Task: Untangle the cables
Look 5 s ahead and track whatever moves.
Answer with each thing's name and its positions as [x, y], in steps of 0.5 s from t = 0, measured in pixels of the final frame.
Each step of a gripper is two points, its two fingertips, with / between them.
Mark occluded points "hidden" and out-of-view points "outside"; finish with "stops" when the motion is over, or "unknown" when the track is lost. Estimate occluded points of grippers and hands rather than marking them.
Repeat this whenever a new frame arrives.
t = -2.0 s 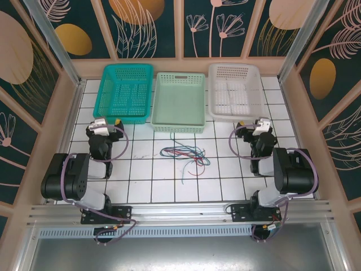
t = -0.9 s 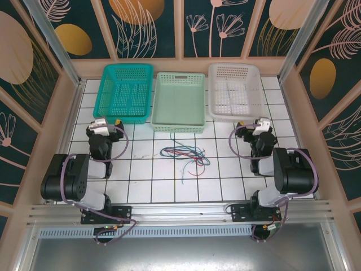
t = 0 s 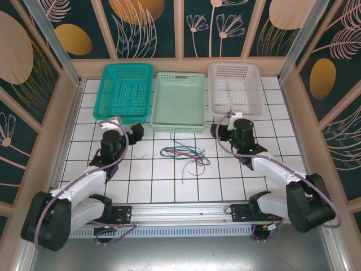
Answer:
light blue cable: [186, 160] [186, 160] [186, 160] [186, 159] [187, 157] [188, 160] [192, 174] [192, 174] [192, 174] [191, 172] [191, 169]
red cable: [182, 154] [182, 154] [182, 154] [182, 150] [182, 147] [182, 147] [185, 157] [189, 159] stops
dark blue cable: [179, 154] [179, 154] [179, 154] [181, 151] [183, 148] [184, 148] [186, 154] stops
robot's left gripper: [121, 128]/[138, 124] [149, 140]/[164, 139] [153, 141]/[167, 139] [152, 139]/[166, 136] [153, 137]/[167, 134] [156, 137]/[167, 135] [163, 147]/[174, 148] [164, 150]/[175, 152] [182, 167]/[190, 176] [194, 174]/[197, 179] [196, 165]/[196, 165]
robot's right gripper: [214, 124]/[228, 124] [189, 143]/[200, 139] [182, 154]/[191, 148] [185, 153]/[186, 153] [185, 146]/[186, 146] [188, 150]/[189, 149] [188, 153]/[193, 149] [192, 151]/[201, 147] [206, 137]/[217, 137] [206, 143]/[216, 144] [201, 153]/[211, 154]

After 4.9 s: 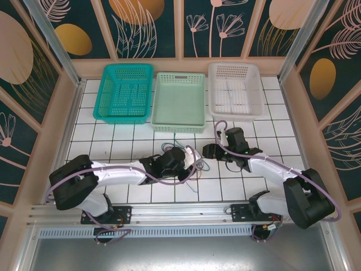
green cable: [186, 150] [187, 151] [189, 151] [190, 149] [192, 147] [193, 147] [195, 148] [193, 138] [191, 133] [189, 134] [190, 141]
light blue cable: [191, 171] [193, 158] [195, 150] [196, 146] [198, 140] [200, 140] [202, 142] [185, 139] [169, 137] [154, 136] [138, 139]
red cable: [190, 159] [193, 156] [198, 151] [202, 147] [205, 144] [205, 146] [205, 148] [199, 138] [194, 133] [189, 133] [181, 140]
red cable: [196, 166] [197, 165] [199, 165] [201, 165] [204, 166] [204, 166] [204, 166] [205, 163] [206, 161] [209, 161] [202, 162]
robot's left gripper: [196, 168]/[196, 168] [190, 145]/[190, 146] [194, 129]/[194, 129] [196, 125]/[196, 125] [201, 119]/[202, 119] [205, 123]/[206, 123] [205, 122]/[205, 123] [172, 115]/[172, 115] [152, 122]/[152, 122] [140, 126]/[141, 126] [119, 130]/[119, 130]
robot's right gripper: [203, 151]/[213, 152] [204, 151]/[215, 152] [205, 145]/[216, 146] [201, 152]/[213, 149] [197, 147]/[210, 142] [193, 141]/[207, 133] [188, 135]/[195, 129] [197, 137]/[197, 137] [204, 140]/[204, 140] [208, 143]/[208, 143] [208, 145]/[208, 145]

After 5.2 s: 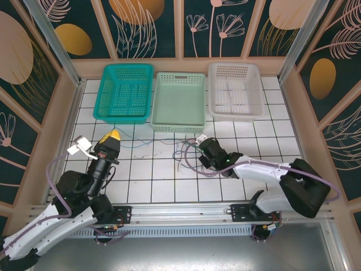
green cable: [190, 145] [190, 145] [190, 142] [190, 139] [187, 135] [180, 131] [178, 129] [186, 120] [188, 125] [189, 126] [202, 102]
light blue cable: [133, 141] [138, 147] [141, 153] [145, 159] stops
red cable: [198, 162] [198, 162] [201, 160] [205, 159] [205, 159] [205, 159] [206, 158] stops
robot's left gripper: [116, 131]/[116, 131] [121, 136]/[122, 136] [120, 150]/[123, 147] [124, 150]/[133, 144] [141, 138]/[156, 137] [158, 128]/[174, 133] [168, 125]/[176, 129] [164, 128]/[166, 129] [158, 128]/[158, 128] [152, 125]/[153, 126] [139, 108]/[163, 117]
robot's right gripper: [206, 151]/[206, 150] [203, 152]/[203, 152] [202, 143]/[203, 142] [200, 143]/[200, 143] [196, 140]/[196, 139] [188, 137]/[189, 137] [186, 140]/[186, 139] [200, 132]/[201, 131] [206, 139]/[206, 139] [208, 140]/[208, 140] [220, 111]/[221, 111]

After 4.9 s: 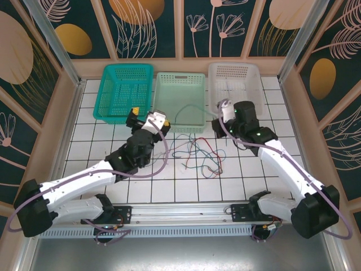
green cable: [194, 110] [236, 72] [234, 82] [231, 93] [222, 99] stops
light blue cable: [145, 160] [145, 160] [145, 160] [145, 160] [145, 160] [145, 160] [145, 160] [145, 160] [145, 160] [148, 159] [157, 167]
robot's left gripper: [139, 109]/[162, 118] [140, 116]/[163, 124] [146, 122]/[168, 130] [149, 125]/[171, 133] [151, 125]/[172, 132] [145, 128]/[166, 130] [148, 140]/[167, 144] [155, 151]/[167, 157] [155, 154]/[165, 158] [162, 152]/[164, 153] [169, 146]/[170, 146]
robot's right gripper: [213, 122]/[213, 122] [242, 87]/[242, 87] [243, 87]/[244, 87] [237, 86]/[244, 87] [235, 80]/[247, 81] [197, 125]/[207, 121] [195, 134]/[205, 130] [198, 135]/[208, 132] stops

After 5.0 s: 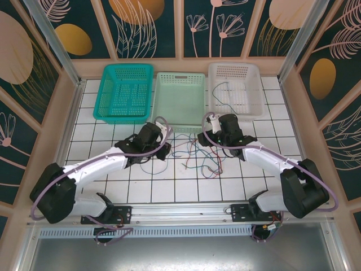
light blue cable: [157, 167] [157, 167] [158, 164] [164, 153] [173, 141] [174, 139] [175, 137] [177, 135] [177, 134] [176, 125] [173, 117]
red cable: [183, 146] [183, 146] [183, 146] [183, 145] [184, 142] [183, 144] [182, 145] [182, 146] [183, 145] [188, 142] [193, 139]
robot's left gripper: [169, 146]/[169, 147] [164, 153]/[173, 157] [168, 161]/[172, 163] [175, 148]/[175, 148] [174, 131]/[174, 132] [178, 122]/[178, 123] [184, 123]/[184, 123] [186, 120]/[186, 120] [187, 119]/[187, 119] [181, 105]/[181, 105] [170, 100]/[170, 100]
robot's right gripper: [200, 135]/[211, 131] [200, 135]/[210, 131] [199, 135]/[210, 131] [199, 135]/[210, 132] [199, 136]/[210, 132] [198, 137]/[210, 131] [187, 144]/[198, 135] [180, 139]/[193, 131] [176, 128]/[188, 124] [183, 137]/[191, 134] [191, 147]/[197, 144]

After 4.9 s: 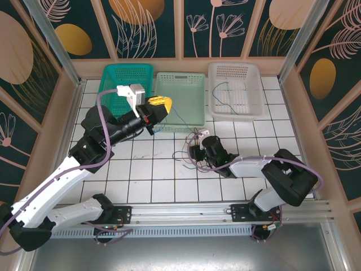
light blue cable: [174, 118] [169, 113] [157, 114] [151, 112] [136, 115] [142, 124] [149, 126] [153, 128] [153, 127] [150, 125] [145, 122]
red cable: [193, 139] [193, 135] [193, 131] [195, 129] [199, 125] [189, 133] [184, 134] [182, 138] [181, 141] [180, 143] [179, 144]
red cable: [205, 155] [209, 152] [211, 151] [212, 150] [214, 149] [210, 153] [209, 154] [207, 157] [206, 158] stops
robot's left gripper: [170, 100]/[170, 100] [163, 99]/[163, 99] [145, 95]/[145, 95] [134, 93]/[134, 93] [117, 92]/[117, 93] [133, 94]/[133, 95] [147, 101]/[148, 102] [152, 103]/[152, 103] [150, 101]/[150, 102] [151, 103]/[151, 103] [139, 99]/[139, 100]
robot's right gripper: [190, 146]/[197, 144] [203, 148]/[205, 147] [208, 149]/[208, 148] [210, 148]/[210, 148] [212, 149]/[213, 149] [207, 153]/[207, 153] [200, 153]/[211, 150] [189, 142]/[200, 135] [169, 149]/[177, 138] [160, 140]/[167, 131] [164, 141]/[164, 141]

